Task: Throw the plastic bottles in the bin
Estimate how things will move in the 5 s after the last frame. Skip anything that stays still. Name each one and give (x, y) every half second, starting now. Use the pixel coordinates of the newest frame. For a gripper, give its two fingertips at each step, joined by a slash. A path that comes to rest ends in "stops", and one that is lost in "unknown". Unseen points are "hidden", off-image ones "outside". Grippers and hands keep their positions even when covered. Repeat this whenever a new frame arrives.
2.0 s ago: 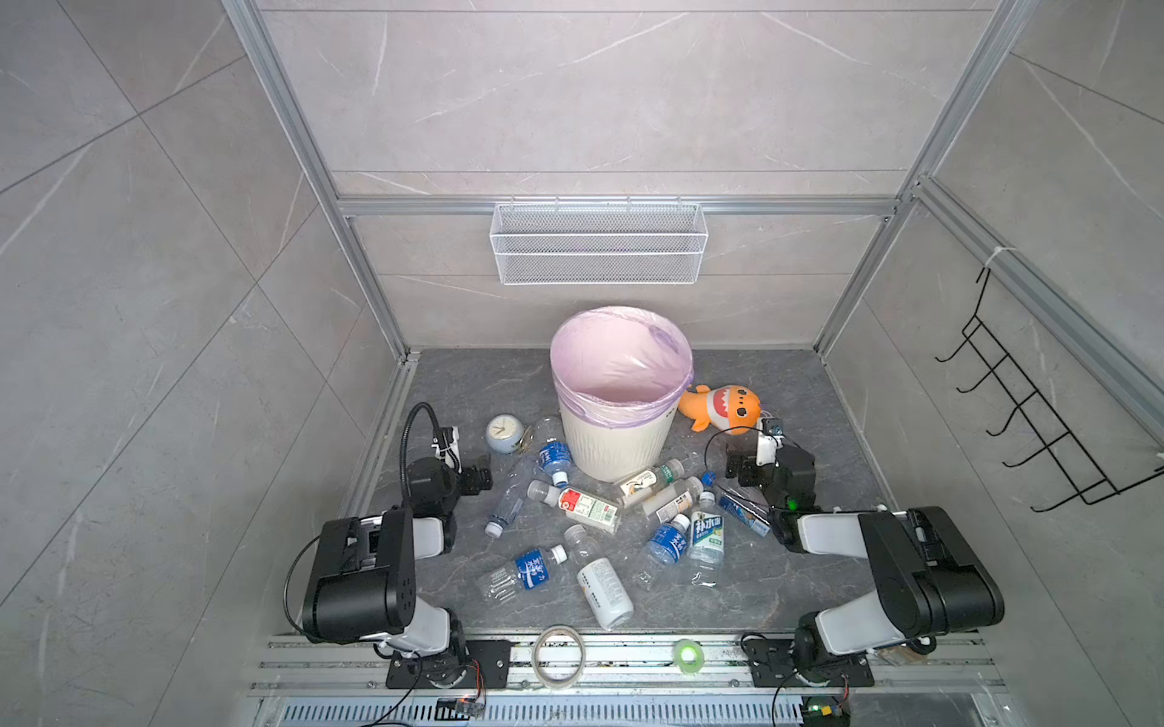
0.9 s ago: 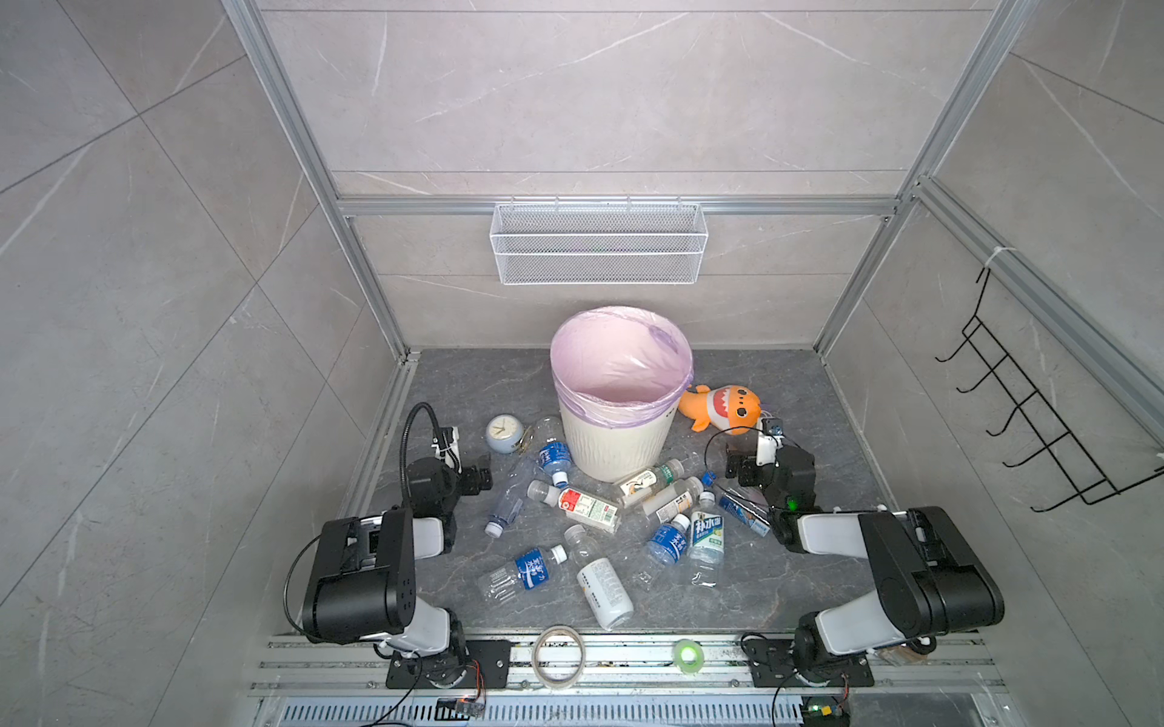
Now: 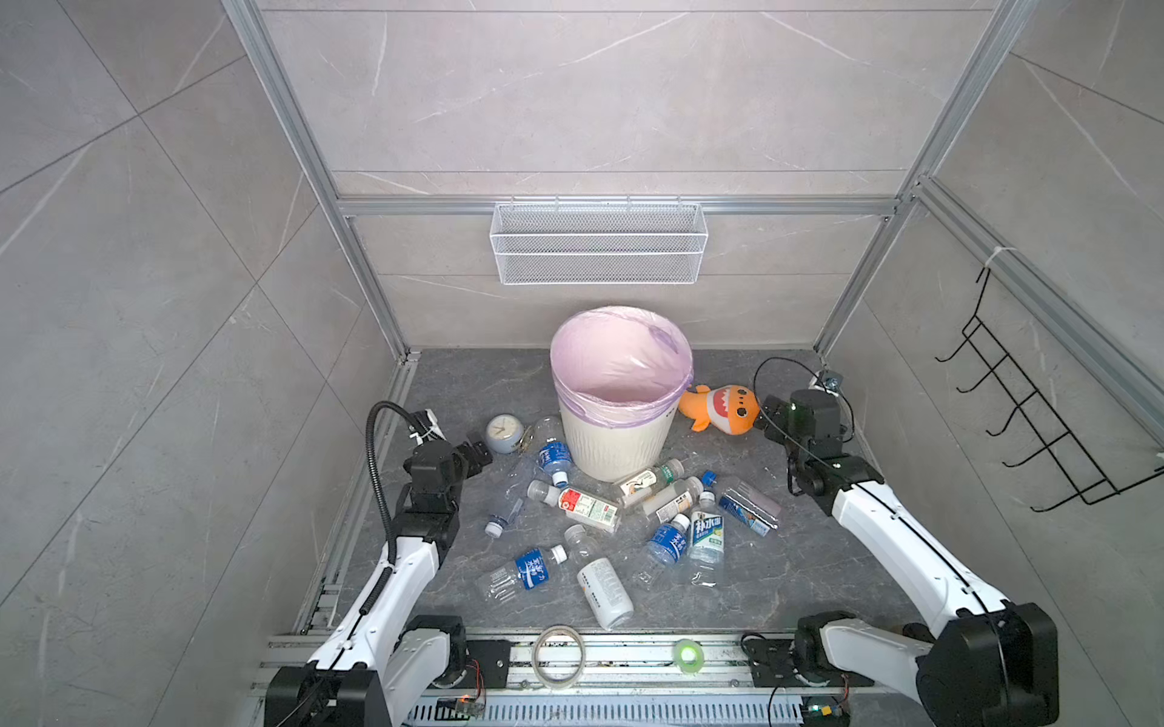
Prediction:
green and blue label bottle: (707, 538) (707, 538) (707, 538) (707, 538) (709, 540) (710, 524) (710, 494) (669, 401) (615, 345) hidden hidden
left gripper: (486, 445)/(491, 460) (529, 478)/(533, 498) (538, 513)/(540, 536) (560, 518)/(547, 551) (564, 516)/(549, 549) (564, 516)/(549, 549) (564, 516)/(549, 549) (564, 516)/(549, 549) (564, 516)/(550, 549) (570, 519)/(557, 551) (579, 525)/(568, 557)
right gripper: (762, 425)/(766, 403) (727, 474)/(729, 447) (702, 527)/(704, 496) (693, 551)/(717, 531) (693, 547)/(724, 540) (696, 546)/(727, 540) (700, 529)/(731, 524) (667, 424)/(688, 408) (645, 352)/(645, 317) (686, 407)/(683, 371) (711, 479)/(709, 450)

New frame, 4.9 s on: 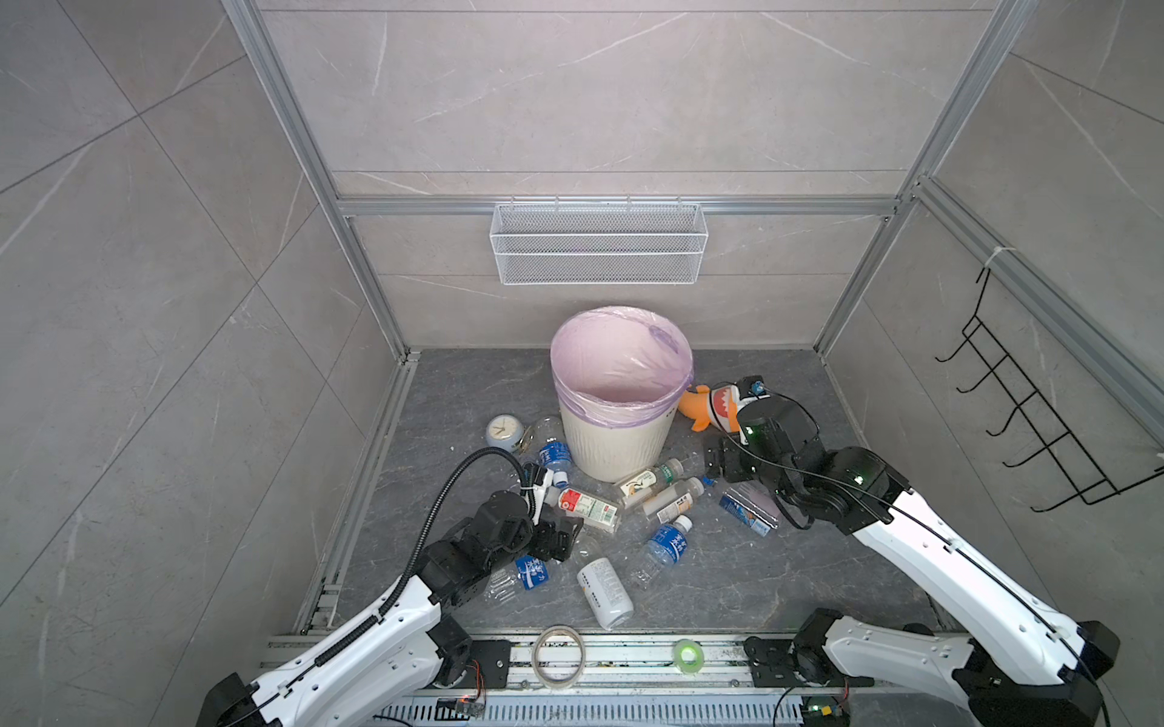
clear bottle with blue cap: (744, 505) (744, 505) (744, 505) (744, 505) (744, 507) (737, 503) (735, 502) (737, 503) (740, 496) (736, 466) (695, 440)
left gripper: (582, 523)/(569, 556) (569, 529)/(562, 560) stops
right gripper: (709, 474)/(707, 445) (717, 500)/(715, 471) (711, 493)/(726, 469) (709, 494)/(731, 474) (713, 498)/(742, 483) (715, 503)/(749, 498) (715, 503)/(748, 502) (722, 505)/(749, 507) (726, 509)/(751, 513) (721, 485)/(748, 491) (709, 448)/(724, 442)

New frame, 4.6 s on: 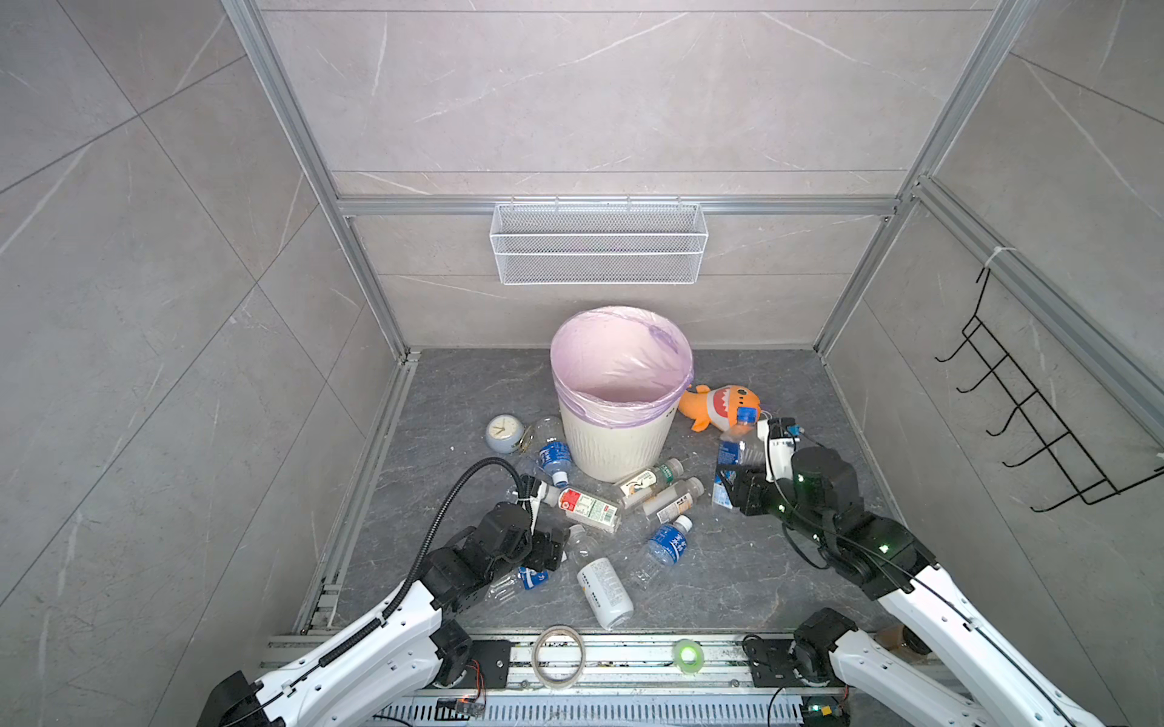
clear bottle with blue cap: (735, 460) (685, 436) (635, 411) (615, 406) stops
left gripper: (566, 536)/(557, 567) (566, 536)/(557, 567) (566, 536)/(558, 567) (565, 535)/(558, 566) (564, 531)/(557, 561) (559, 520)/(554, 550) (544, 509)/(545, 537) (526, 500)/(540, 521) (507, 491)/(535, 505) stops
right gripper: (720, 480)/(748, 487) (707, 440)/(719, 430) (693, 401)/(690, 373) (697, 436)/(690, 403) (715, 502)/(711, 470) (717, 534)/(715, 502) stops

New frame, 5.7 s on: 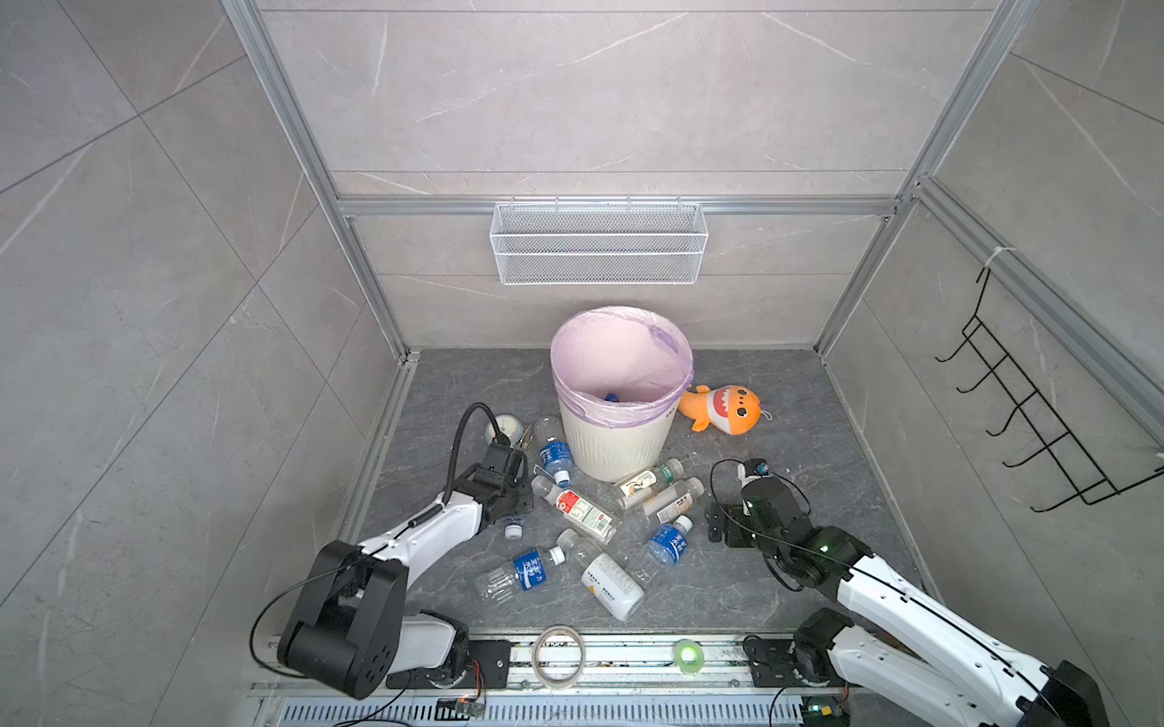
clear unlabeled bottle: (515, 496) (513, 491) (524, 448) (577, 365) (633, 369) hidden hidden hidden hidden hidden hidden
left gripper: (502, 502)/(527, 505) (500, 509)/(526, 511) (510, 474)/(538, 473) (558, 369)/(569, 379) (593, 354)/(575, 391) (577, 397)/(558, 437) (566, 454)/(551, 490) (557, 496)/(549, 525) (547, 517)/(545, 540) stops
right gripper: (709, 538)/(707, 507) (709, 538)/(707, 507) (710, 538)/(708, 507) (712, 538)/(710, 507) (713, 538)/(711, 507) (712, 538)/(710, 507) (711, 538)/(709, 507) (701, 545)/(698, 514) (669, 568)/(661, 537) (618, 594)/(614, 561) (592, 598)/(607, 567)

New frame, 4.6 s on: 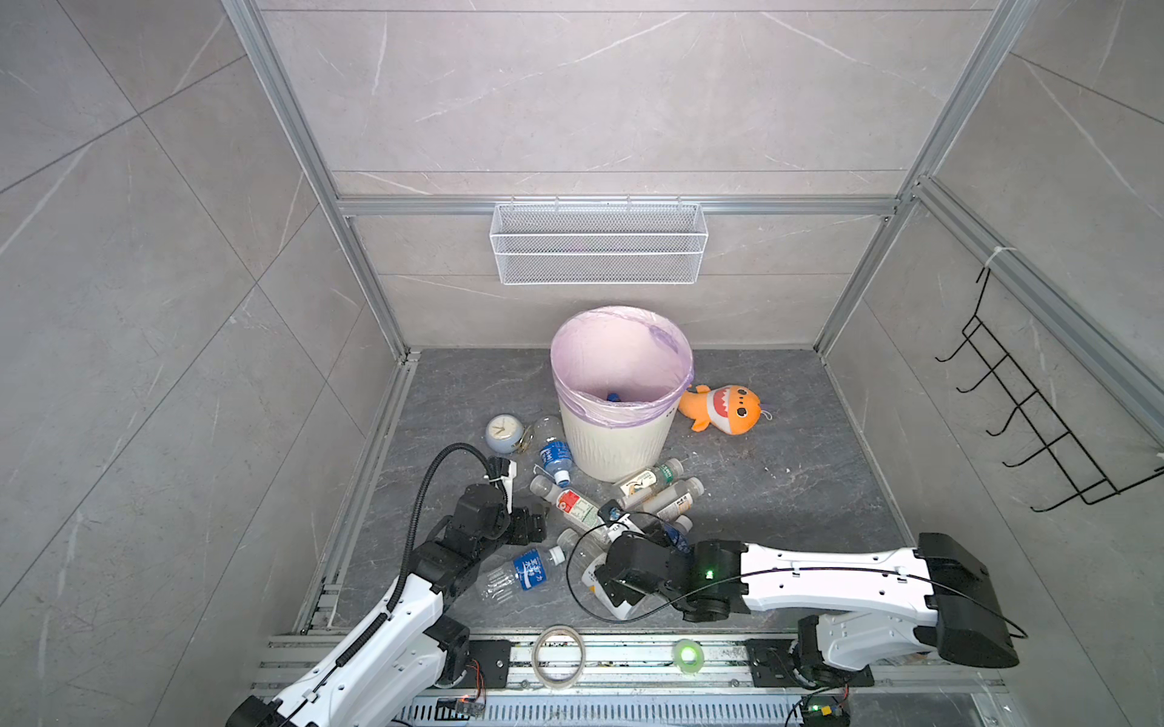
white label bottle: (602, 578) (601, 578) (600, 578) (600, 577) (600, 575) (605, 571) (613, 555) (645, 543) (675, 489) (658, 371) (607, 373)
right gripper: (606, 598)/(604, 565) (587, 598)/(608, 568) (579, 595)/(611, 569) (580, 591)/(614, 569) (583, 587)/(616, 569) (590, 585)/(621, 567) (602, 576)/(633, 559) (632, 558)/(665, 548) (658, 502)/(695, 498) (644, 373)/(671, 358) (637, 363)/(632, 325)

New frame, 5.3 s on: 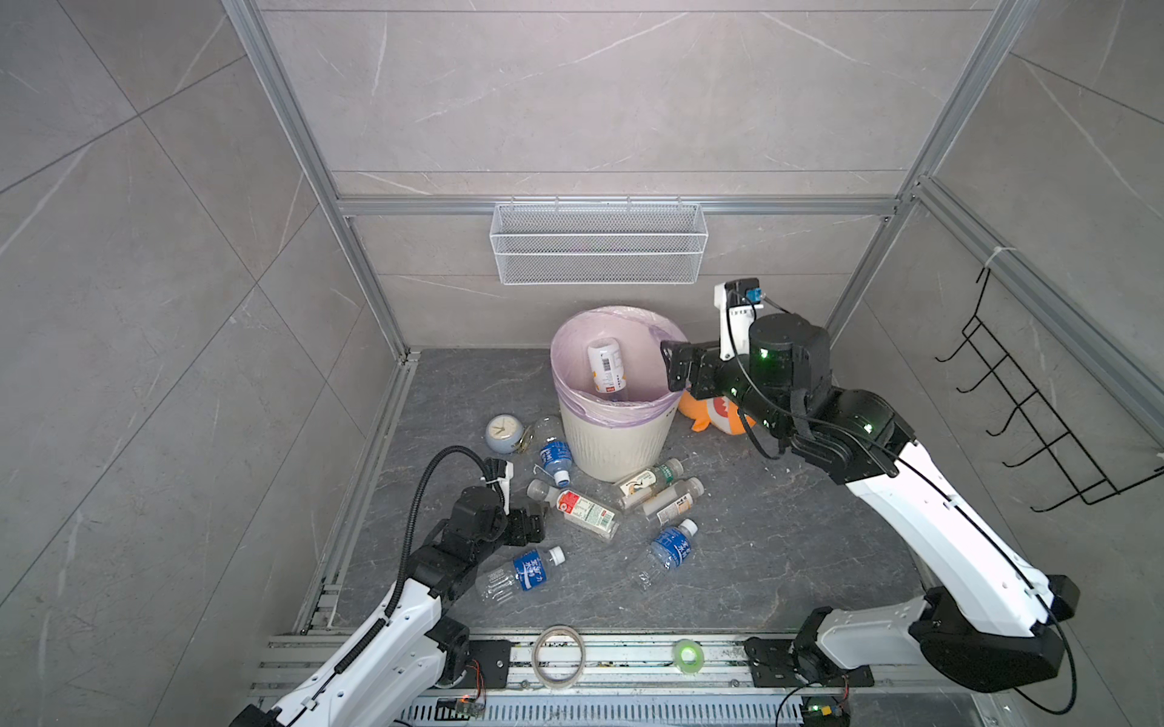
left gripper: (544, 516)/(542, 540) (546, 514)/(544, 540) (574, 505)/(566, 536) (615, 514)/(602, 548) (647, 530)/(631, 564) (678, 547)/(658, 580) (690, 555)/(668, 586) (691, 565)/(670, 595) (686, 566)/(664, 596) (680, 562)/(658, 593) (675, 560)/(655, 589)
right gripper: (669, 385)/(662, 345) (702, 483)/(697, 449) (719, 530)/(716, 497) (722, 540)/(719, 508) (721, 531)/(719, 501) (727, 522)/(724, 496) stops

